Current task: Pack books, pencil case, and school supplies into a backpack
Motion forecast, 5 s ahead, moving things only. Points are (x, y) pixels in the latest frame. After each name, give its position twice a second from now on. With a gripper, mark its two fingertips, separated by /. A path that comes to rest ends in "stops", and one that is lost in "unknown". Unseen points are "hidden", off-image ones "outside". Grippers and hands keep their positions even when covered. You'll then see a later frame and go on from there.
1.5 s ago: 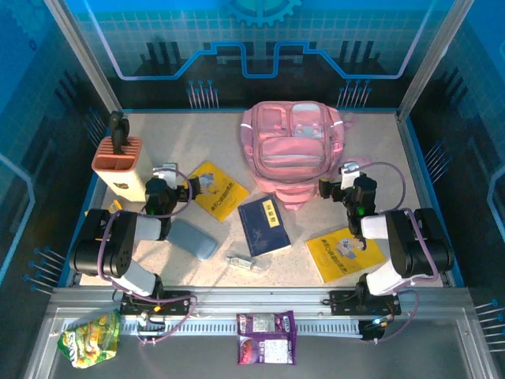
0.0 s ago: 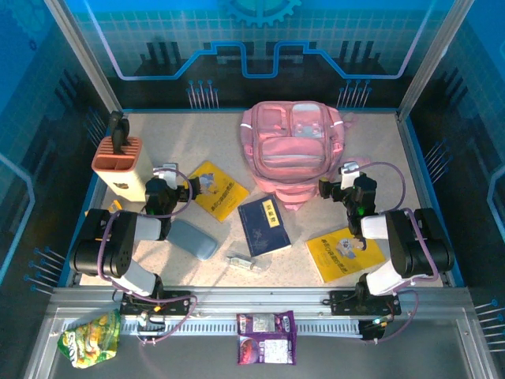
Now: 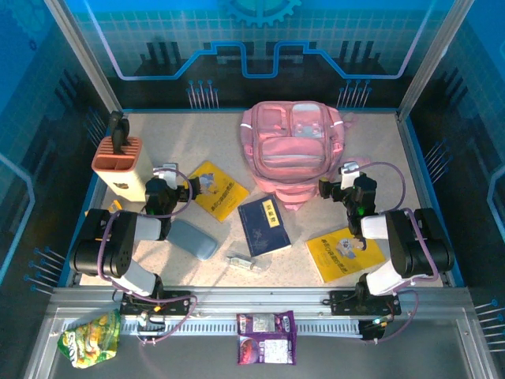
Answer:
pink backpack: (293, 151) (293, 151) (293, 151) (293, 151) (291, 150) (286, 148) (283, 148) (282, 148) (282, 147) (299, 153) (314, 156)
navy blue book: (264, 226) (264, 226) (264, 226) (264, 226) (263, 226) (260, 226) (255, 227) stops
robot's left gripper: (164, 173)/(190, 173) (162, 175)/(189, 175) (146, 165)/(174, 160) (154, 177)/(178, 168) (190, 191)/(212, 185) (214, 203)/(237, 199) (215, 197)/(238, 191) (236, 195)/(259, 191) (257, 194)/(280, 191) (272, 191)/(295, 187) (266, 165)/(288, 161)
robot's right gripper: (326, 176)/(352, 173) (330, 168)/(358, 165) (350, 161)/(374, 170) (335, 170)/(355, 182) (314, 184)/(332, 196) (306, 177)/(316, 185) (270, 177)/(285, 184) (314, 161)/(329, 174) (312, 165)/(317, 170) (330, 173)/(330, 173) (310, 186)/(315, 191)

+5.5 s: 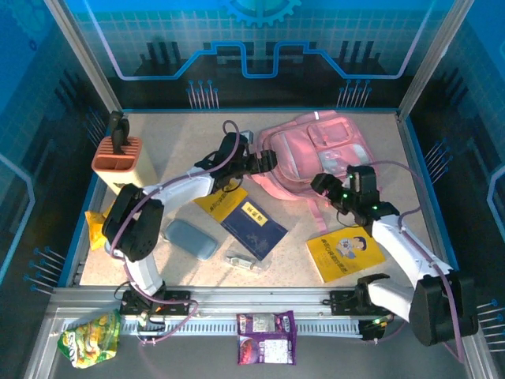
pink backpack: (314, 156) (312, 155) (312, 156) (309, 155) (307, 155) stops
robot's left gripper: (249, 158)/(272, 155) (274, 191)/(299, 194) (285, 204)/(308, 210) (306, 206)/(321, 213) (307, 194)/(322, 200) (312, 186)/(317, 187) (311, 188)/(312, 188) (297, 189)/(298, 189) (295, 191)/(295, 192) (306, 197)/(307, 197) (310, 199)/(310, 199)
robot's right gripper: (315, 179)/(331, 194) (332, 189)/(342, 204) (336, 187)/(337, 188) (333, 178)/(333, 179) (329, 178)/(329, 179) (328, 177)/(328, 178) (328, 178)/(328, 179) (334, 178)/(334, 179) (339, 164)/(341, 168) (334, 174)/(340, 191) (318, 184)/(322, 196)

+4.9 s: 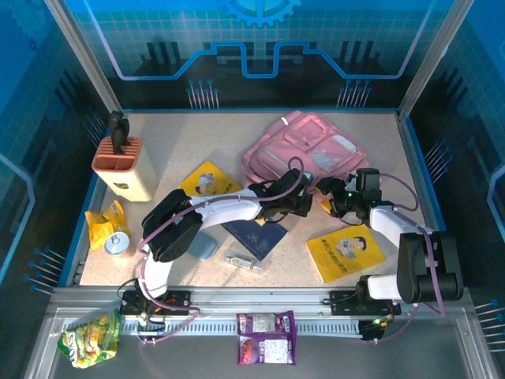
pink backpack: (304, 154) (304, 154) (309, 157) (310, 158) (310, 162) (307, 161) (304, 160) (299, 160) stops
robot's left gripper: (308, 199)/(309, 199) (311, 201)/(311, 202) (288, 197)/(289, 198) (290, 202)/(291, 202) (297, 208)/(297, 209) (300, 208)/(301, 208) (281, 199)/(282, 199) (282, 197)/(282, 197) (289, 200)/(289, 200) stops
robot's right gripper: (317, 184)/(322, 199) (319, 186)/(320, 186) (332, 176)/(332, 177) (333, 169)/(342, 184) (316, 191)/(324, 209) (314, 197)/(316, 201) (327, 186)/(328, 187) (337, 164)/(344, 171) (318, 175)/(333, 190) (308, 190)/(319, 203) (319, 194)/(320, 195)

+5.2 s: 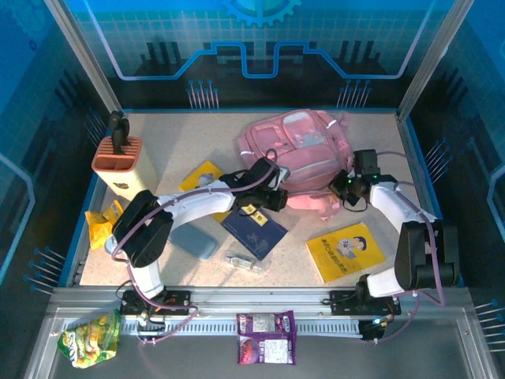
robot's left gripper: (283, 197)/(284, 197) (279, 194)/(279, 194) (279, 193)/(280, 193) (277, 193)/(278, 193) (261, 181)/(261, 182) (259, 166)/(260, 166) (246, 162)/(255, 162) (258, 174)/(268, 174) (264, 184)/(275, 184) (284, 200)/(296, 200) (294, 213)/(308, 214)
robot's right gripper: (332, 186)/(333, 187) (320, 180)/(331, 189) (305, 190)/(319, 203) (311, 194)/(315, 197) (322, 189)/(323, 189) (319, 186)/(320, 186) (307, 186)/(316, 191) (316, 190)/(332, 199) (291, 192)/(309, 199) (318, 209)/(344, 220) (353, 230)/(376, 250)

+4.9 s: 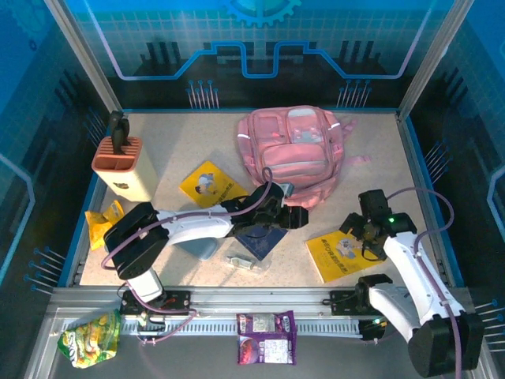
yellow book with cartoon cover: (346, 253) (346, 253) (344, 252) (341, 250) (337, 249) (331, 240) (326, 235) (322, 236) (318, 237) stops
robot's left gripper: (294, 213)/(308, 213) (291, 214)/(309, 215) (297, 223)/(314, 225) (304, 224)/(321, 226) (310, 227)/(327, 229) (304, 237)/(320, 239) (302, 234)/(314, 234) (297, 226)/(308, 225) stops
robot's right gripper: (350, 226)/(375, 245) (348, 234)/(369, 256) (336, 211)/(356, 231) (359, 233)/(379, 257) (349, 231)/(366, 255) (332, 199)/(350, 217) (336, 228)/(356, 245) (319, 238)/(339, 252) (320, 237)/(340, 250) (320, 236)/(337, 247) (323, 231)/(336, 239)

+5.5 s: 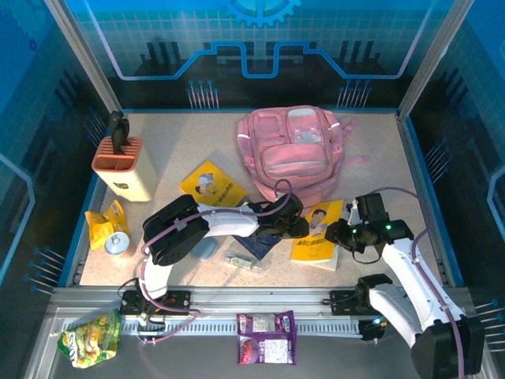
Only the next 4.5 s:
yellow book with cartoon cover: (317, 235) (317, 234) (321, 230) (316, 214) (307, 206) (305, 205) (305, 205) (307, 199) (311, 188) (315, 178)
robot's left gripper: (297, 227)/(307, 227) (297, 227)/(309, 227) (293, 221)/(310, 219) (286, 217)/(302, 209) (290, 211)/(302, 201) (289, 208)/(297, 202) (292, 206)/(293, 205) (296, 186)/(298, 185) (296, 180)/(298, 179) (290, 183)/(298, 181)
robot's right gripper: (327, 233)/(334, 237) (331, 234)/(331, 234) (333, 228)/(333, 228) (331, 211)/(331, 211) (321, 199)/(321, 200) (324, 209)/(324, 210) (325, 209)/(328, 213) (322, 197)/(330, 213) (323, 182)/(323, 191) (324, 188)/(324, 189)

